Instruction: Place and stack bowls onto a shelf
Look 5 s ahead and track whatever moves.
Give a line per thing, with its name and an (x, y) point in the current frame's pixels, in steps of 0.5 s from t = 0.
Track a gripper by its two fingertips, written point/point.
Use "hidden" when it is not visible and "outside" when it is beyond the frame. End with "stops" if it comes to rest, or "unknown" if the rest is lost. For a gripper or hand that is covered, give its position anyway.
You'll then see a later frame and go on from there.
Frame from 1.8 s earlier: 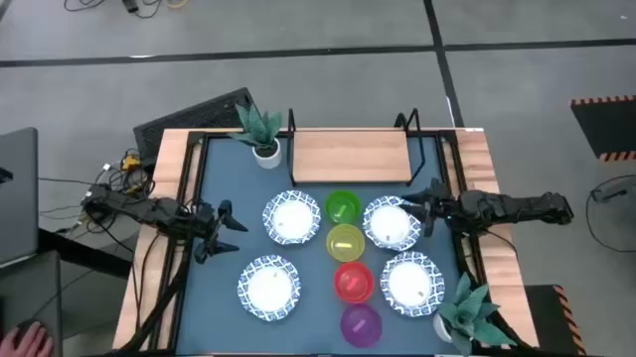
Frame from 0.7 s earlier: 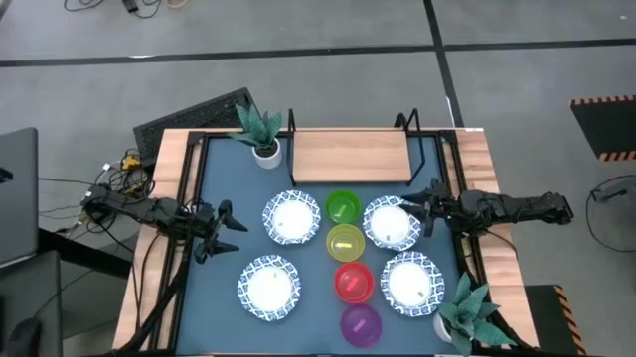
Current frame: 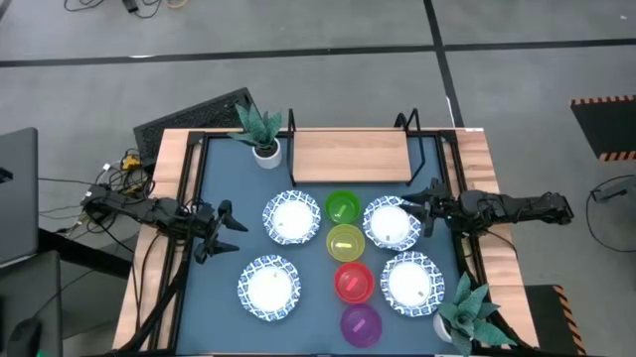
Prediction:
robot's left gripper: (247, 233)/(238, 249) (247, 233)/(238, 249) (247, 231)/(239, 248) (248, 229)/(241, 238) (245, 200)/(243, 200) (241, 190)/(239, 187) (231, 178)/(221, 174) (226, 171)/(216, 169) (236, 165)/(241, 171) (249, 170)/(256, 175) (247, 170)/(255, 174)
robot's right gripper: (399, 205)/(401, 197) (399, 205)/(401, 197) (399, 205)/(401, 197) (399, 205)/(401, 197) (399, 204)/(401, 198) (400, 201)/(400, 197) (423, 168)/(423, 159) (376, 186)/(380, 176) (367, 186)/(373, 179) (360, 200)/(366, 194) (354, 204)/(360, 198)

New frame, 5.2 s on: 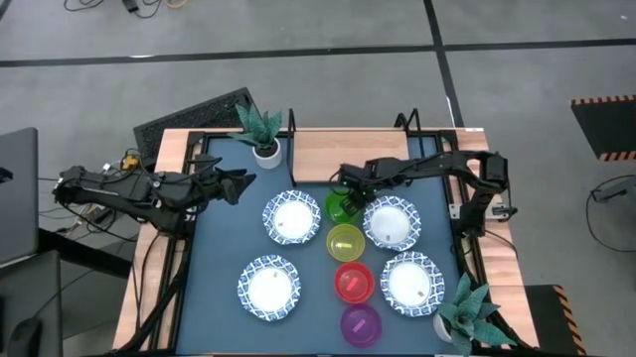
green bowl: (343, 206) (340, 202) (331, 171) (322, 161) (317, 155) stops
blue-and-white patterned dish: (291, 217) (291, 217) (291, 217) (291, 217) (291, 217) (291, 217) (291, 217) (291, 217) (293, 216) (316, 189) (339, 162)
robot's left gripper: (248, 170)/(255, 174) (246, 168)/(254, 172) (245, 164)/(254, 168) (245, 164)/(254, 167) (245, 164)/(254, 167) (245, 167)/(254, 172) (243, 169)/(251, 174) (231, 169)/(239, 174) stops
robot's right gripper: (355, 203)/(362, 198) (356, 200)/(356, 199) (343, 159)/(344, 159) (334, 149)/(334, 149) (329, 144)/(331, 143) (327, 141)/(335, 135) (321, 191)/(328, 184) (313, 210)/(321, 206) (313, 213)/(321, 209) (314, 211)/(314, 211) (357, 161)/(357, 161)

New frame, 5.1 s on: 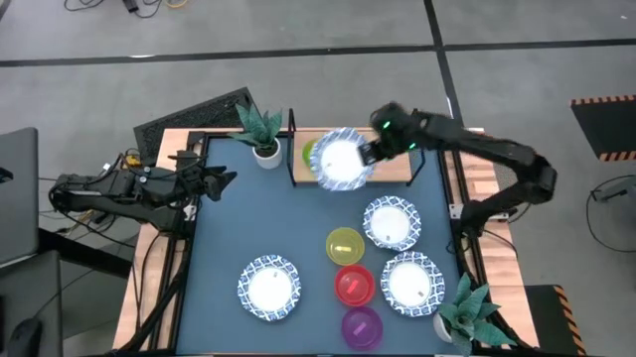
blue-and-white patterned dish: (342, 159) (376, 130) (378, 138) (379, 143) stops
robot's right gripper: (367, 153)/(367, 153) (395, 117)/(395, 117) (388, 127)/(388, 127) (389, 126)/(390, 123) (387, 119)/(391, 112) (369, 145)/(374, 137) (376, 218)/(382, 209) (378, 243)/(388, 230) (379, 249)/(388, 236) (382, 245)/(387, 238) (382, 243)/(382, 242)

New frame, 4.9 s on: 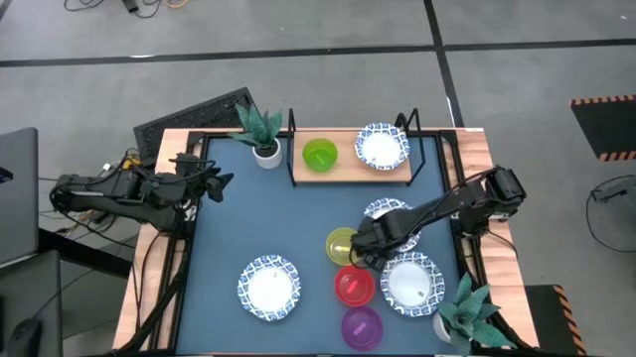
blue-and-white patterned dish: (392, 225) (372, 220) (372, 154) (376, 131) (378, 139) (380, 143) stops
blue-and-white patterned dish: (411, 284) (411, 284) (411, 284) (411, 284) (411, 284) (411, 284) (411, 284) (411, 284) (411, 284) (411, 283) (401, 262)
robot's right gripper: (383, 242)/(383, 242) (367, 237)/(367, 237) (369, 158)/(369, 158) (372, 154)/(372, 154) (375, 160)/(376, 159) (376, 161)/(378, 155) (361, 178)/(367, 166) (372, 263)/(379, 250) (387, 304)/(394, 290) (391, 312)/(397, 297) (397, 296)/(397, 296)

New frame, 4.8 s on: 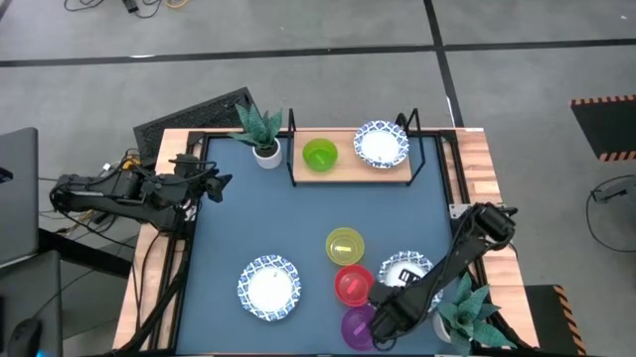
blue-and-white patterned dish: (409, 283) (388, 230) (374, 175) (374, 139) (377, 141) stops
robot's left gripper: (221, 171)/(233, 175) (221, 171)/(233, 176) (221, 170)/(232, 175) (219, 168)/(231, 172) (218, 168)/(230, 173) (218, 169)/(231, 173) (219, 170)/(231, 175) (234, 214)/(238, 227) (242, 234)/(245, 250) (256, 248)/(259, 264) (261, 263)/(264, 278)
robot's right gripper: (394, 304)/(395, 301) (389, 265)/(389, 265) (363, 185)/(363, 185) (371, 155)/(371, 155) (374, 160)/(375, 159) (376, 165)/(379, 154) (351, 207)/(352, 193) (353, 242)/(355, 227) (364, 263)/(366, 248) (370, 274)/(371, 258) (369, 273)/(370, 257)

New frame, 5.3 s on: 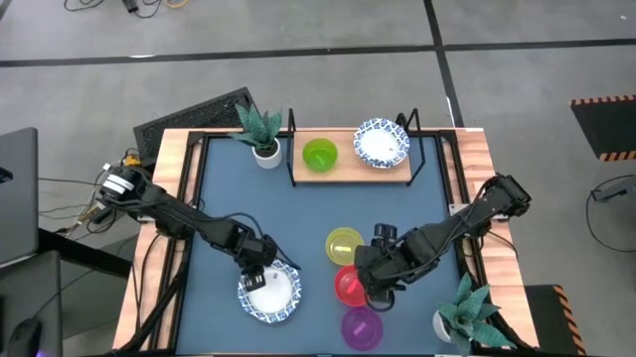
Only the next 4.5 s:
blue-and-white patterned dish: (269, 290) (272, 286) (287, 272) (301, 245) (311, 236) (313, 236) (317, 232) (320, 229) (325, 226) (330, 227)
robot's left gripper: (260, 268)/(262, 275) (265, 272)/(265, 272) (277, 256)/(277, 256) (292, 226)/(292, 226) (300, 222)/(300, 222) (300, 225)/(300, 225) (307, 220)/(307, 220) (308, 218)/(308, 218) (310, 203)/(314, 206) (308, 194)/(316, 200)
robot's right gripper: (368, 272)/(370, 255) (363, 263)/(366, 247) (357, 259)/(357, 242) (358, 264)/(353, 247) (349, 260)/(341, 247) (343, 258)/(334, 246) (340, 260)/(332, 249) (336, 252)/(336, 252) stops

